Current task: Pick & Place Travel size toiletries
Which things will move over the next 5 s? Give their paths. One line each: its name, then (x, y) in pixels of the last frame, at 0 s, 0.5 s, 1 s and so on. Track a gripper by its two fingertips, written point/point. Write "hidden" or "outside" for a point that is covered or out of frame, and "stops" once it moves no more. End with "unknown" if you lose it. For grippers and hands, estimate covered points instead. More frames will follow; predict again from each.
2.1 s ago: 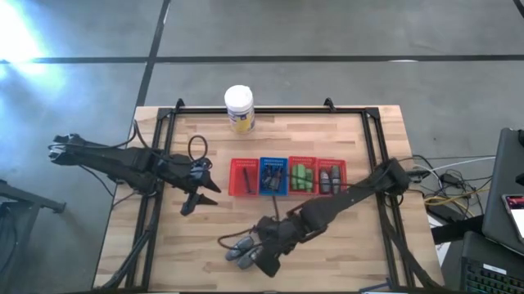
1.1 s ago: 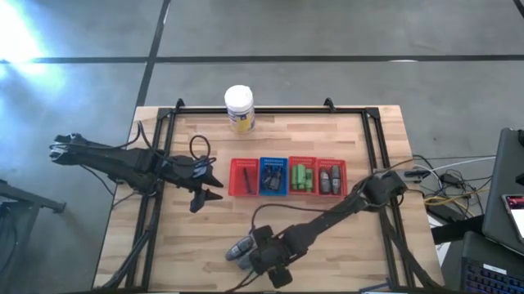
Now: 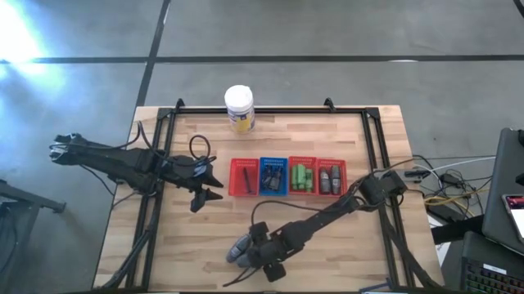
grey roll-on deodorant: (250, 257) (250, 257) (249, 256) (249, 241) (250, 225) (249, 205) (248, 197) stops
robot's left gripper: (223, 186)/(223, 197) (223, 186)/(223, 197) (223, 186)/(223, 197) (223, 187)/(222, 197) (223, 196)/(220, 207) (233, 196)/(229, 209) (246, 196)/(243, 207) (245, 193)/(242, 207) (248, 194)/(243, 210) (251, 195)/(248, 208) (251, 195)/(248, 206)
robot's right gripper: (260, 264)/(254, 247) (259, 264)/(253, 247) (257, 260)/(254, 246) (252, 257)/(251, 246) (263, 236)/(264, 226) (256, 214)/(259, 205) stops

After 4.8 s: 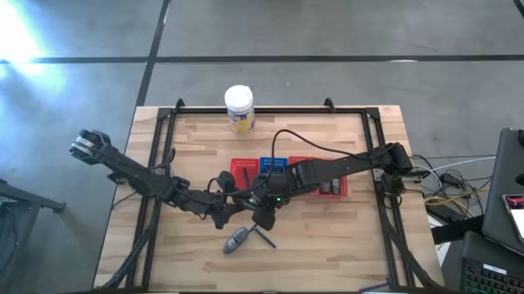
grey roll-on deodorant: (246, 202) (249, 199) (253, 193) (254, 188) (254, 189) (254, 190) (254, 191) (253, 192) (253, 192) hidden hidden
robot's left gripper: (251, 196)/(248, 206) (250, 191)/(248, 202) (250, 187)/(248, 200) (252, 185)/(249, 196) (254, 182)/(251, 193) (254, 184)/(249, 196) (254, 184)/(249, 195) (253, 188)/(247, 198) (254, 186)/(248, 197) (246, 192)/(241, 207) (233, 188)/(233, 203)
robot's right gripper: (256, 214)/(260, 205) (267, 208)/(276, 193) (268, 192)/(282, 176) (268, 191)/(282, 175) (265, 191)/(279, 174) (255, 195)/(266, 176) (254, 196)/(262, 181) (254, 198)/(260, 186) (255, 195)/(258, 188) (276, 189)/(281, 183) (318, 186)/(325, 183)

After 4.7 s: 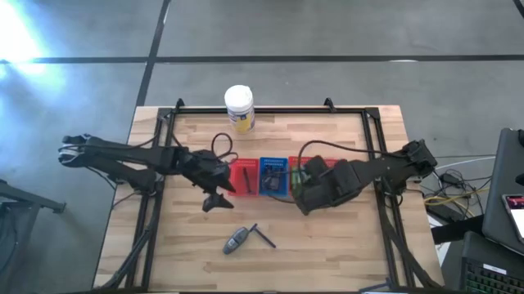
grey roll-on deodorant: (237, 240) (237, 240) (237, 240) (237, 240) (237, 240) (237, 240) (237, 240) (237, 240) hidden (244, 213) (266, 201)
robot's left gripper: (236, 191)/(234, 206) (233, 187)/(233, 203) (232, 187)/(232, 202) (225, 191)/(223, 207) (221, 207)/(221, 223) (226, 226)/(233, 240) (227, 236)/(235, 254) (227, 233)/(236, 249) (228, 230)/(233, 239) (233, 209)/(238, 218) (261, 200)/(263, 209)
robot's right gripper: (307, 181)/(312, 177) (326, 181)/(332, 179) (324, 179)/(331, 178) (325, 183)/(341, 180) (313, 190)/(330, 182) (307, 191)/(318, 176) (307, 185)/(319, 169) (307, 181)/(319, 165) (308, 179)/(318, 164) (296, 186)/(304, 172) (288, 194)/(289, 177)

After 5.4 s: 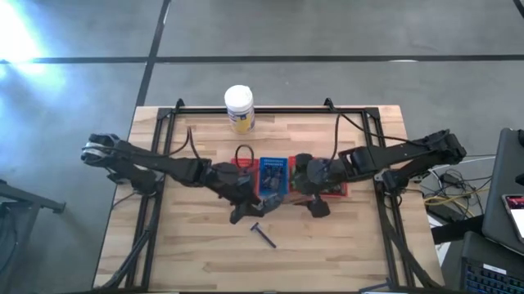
grey roll-on deodorant: (270, 203) (278, 198) (287, 197) (287, 196) (288, 195) hidden hidden hidden hidden hidden (339, 180)
robot's left gripper: (264, 205)/(263, 214) (272, 194)/(271, 202) (283, 198)/(281, 206) (284, 197)/(282, 205) (284, 195)/(282, 203) (282, 186)/(282, 200) (278, 187)/(280, 201) stops
robot's right gripper: (294, 203)/(288, 182) (289, 201)/(282, 179) (291, 204)/(283, 185) (291, 204)/(285, 188) (291, 203)/(286, 189) (317, 193)/(316, 180) (331, 178)/(332, 167) (330, 179)/(333, 168) (332, 192)/(334, 181) (333, 193)/(334, 182) (328, 181)/(330, 168)

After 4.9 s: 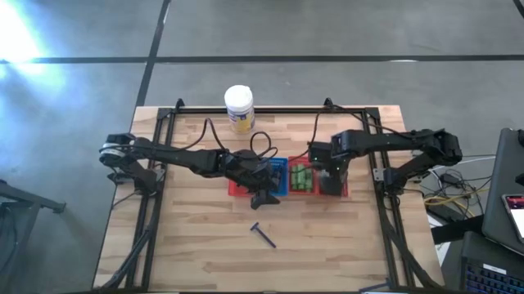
blue disposable razor: (263, 236) (263, 236) (263, 236) (263, 236) (261, 233) hidden hidden hidden hidden hidden (242, 180)
robot's left gripper: (278, 188)/(280, 201) (277, 187)/(280, 201) (253, 214)/(248, 232) (268, 229)/(261, 243) (260, 233)/(259, 234) (256, 198)/(257, 200) (247, 170)/(249, 170) (242, 178)/(243, 179) (241, 173)/(247, 174) stops
robot's right gripper: (328, 187)/(329, 174) (331, 169)/(335, 155) (330, 183)/(332, 170) (332, 195)/(334, 181) (333, 202)/(335, 186) (317, 203)/(319, 190) (315, 199)/(317, 188) (315, 199)/(317, 186) (315, 200)/(318, 185) stops

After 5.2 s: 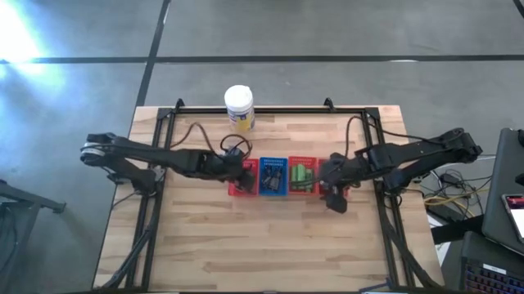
robot's left gripper: (247, 172)/(254, 175) (248, 164)/(252, 169) (241, 158)/(240, 163) (213, 158)/(210, 163) (212, 161)/(210, 166) (209, 162)/(207, 168) (203, 175)/(198, 181) (204, 165)/(201, 171) (204, 161)/(201, 167) (207, 168)/(205, 176) (208, 167)/(208, 176)
robot's right gripper: (320, 200)/(321, 181) (329, 187)/(329, 172) (342, 180)/(338, 171) (354, 168)/(350, 158) (332, 176)/(329, 168) (326, 181)/(325, 171) (333, 177)/(329, 165) (334, 183)/(329, 170) stops

